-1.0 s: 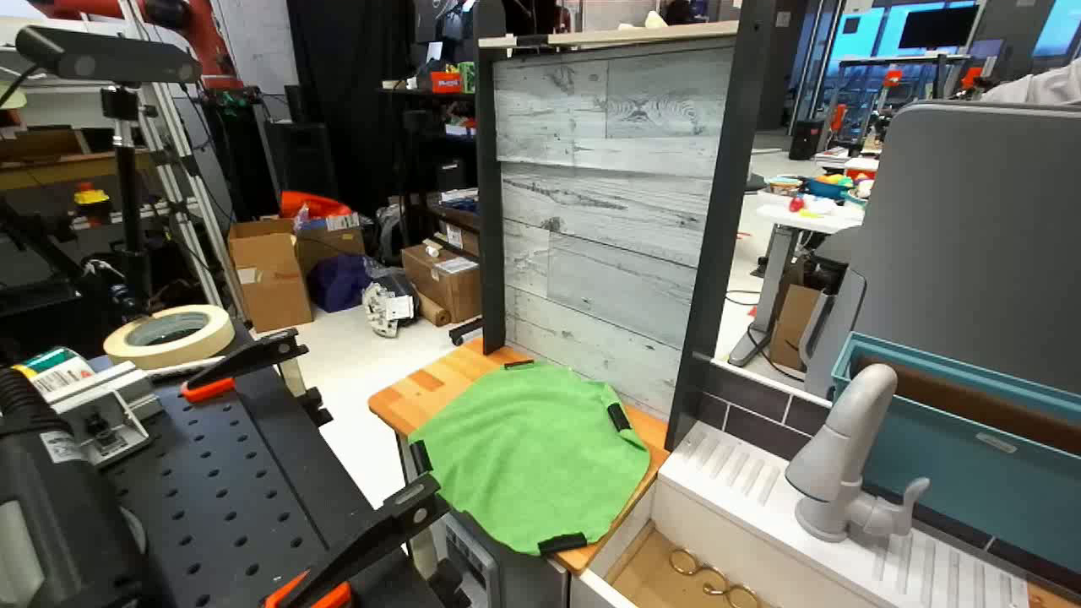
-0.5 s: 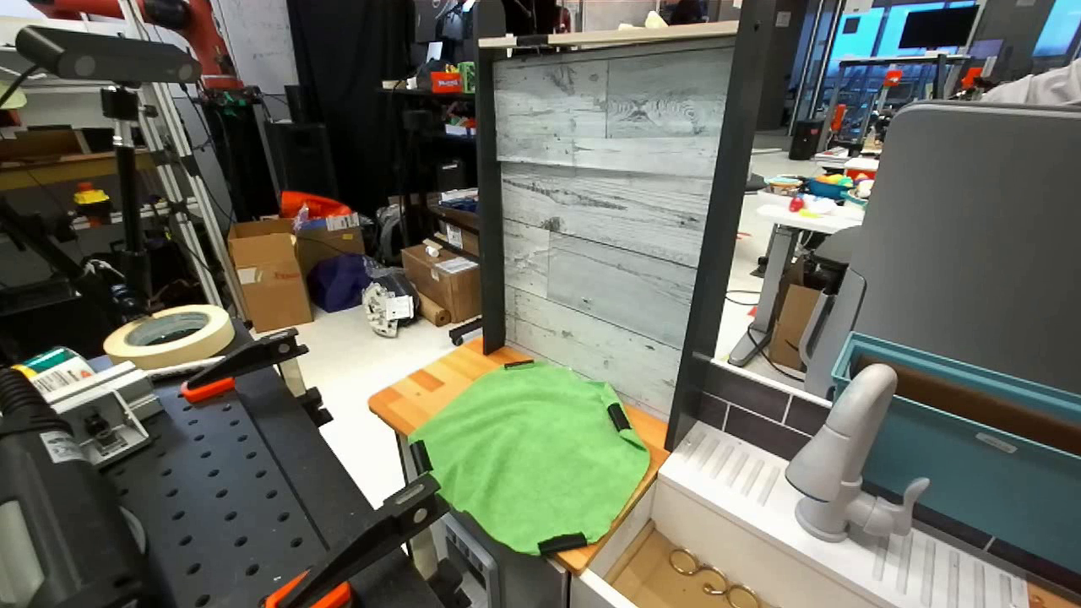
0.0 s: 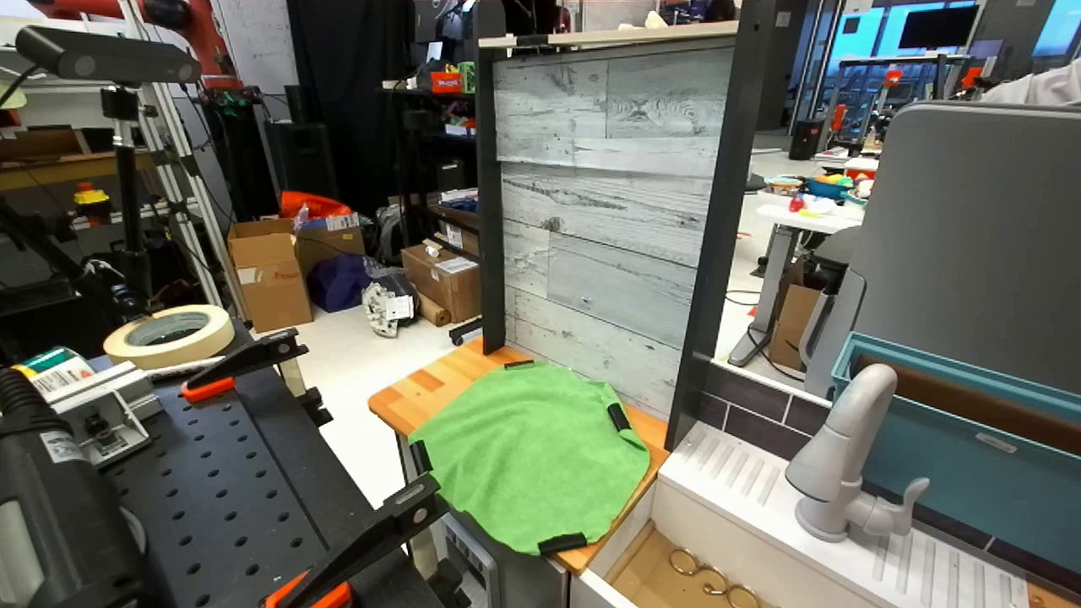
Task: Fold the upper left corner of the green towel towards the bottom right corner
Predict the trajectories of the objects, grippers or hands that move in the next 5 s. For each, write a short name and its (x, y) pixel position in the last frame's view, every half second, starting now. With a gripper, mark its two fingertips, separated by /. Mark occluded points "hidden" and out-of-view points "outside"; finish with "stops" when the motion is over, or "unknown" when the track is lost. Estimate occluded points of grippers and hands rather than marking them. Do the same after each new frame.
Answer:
gripper: outside outside outside/(304, 0) (420, 198)/(385, 188) (485, 311)/(454, 290) (495, 333)/(464, 311) (499, 341)/(471, 323) (501, 350)/(473, 331) (512, 373)/(486, 347) (516, 377)/(489, 351) (521, 382)/(496, 359)

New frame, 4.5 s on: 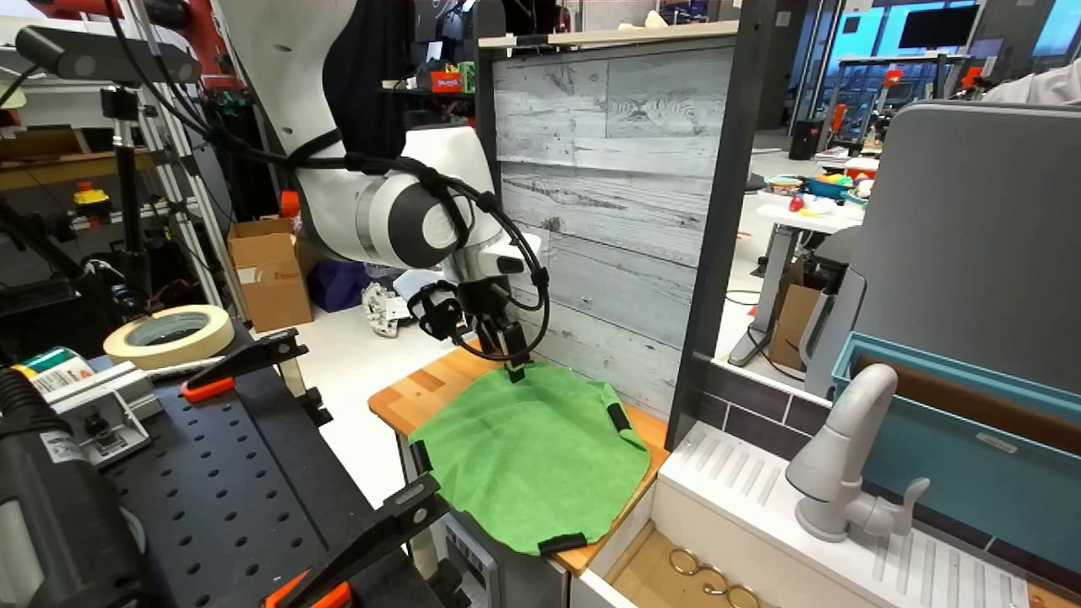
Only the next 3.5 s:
green towel: (529, 454) (529, 454) (529, 454) (529, 454) (529, 453) (532, 462) (534, 476) (534, 478)
gripper: (517, 377)/(490, 351) (521, 382)/(497, 360) (515, 373)/(505, 364) (508, 369)/(508, 368) (510, 368)/(509, 367) (528, 393)/(527, 392) (523, 459)/(522, 458) (527, 477)/(515, 454)

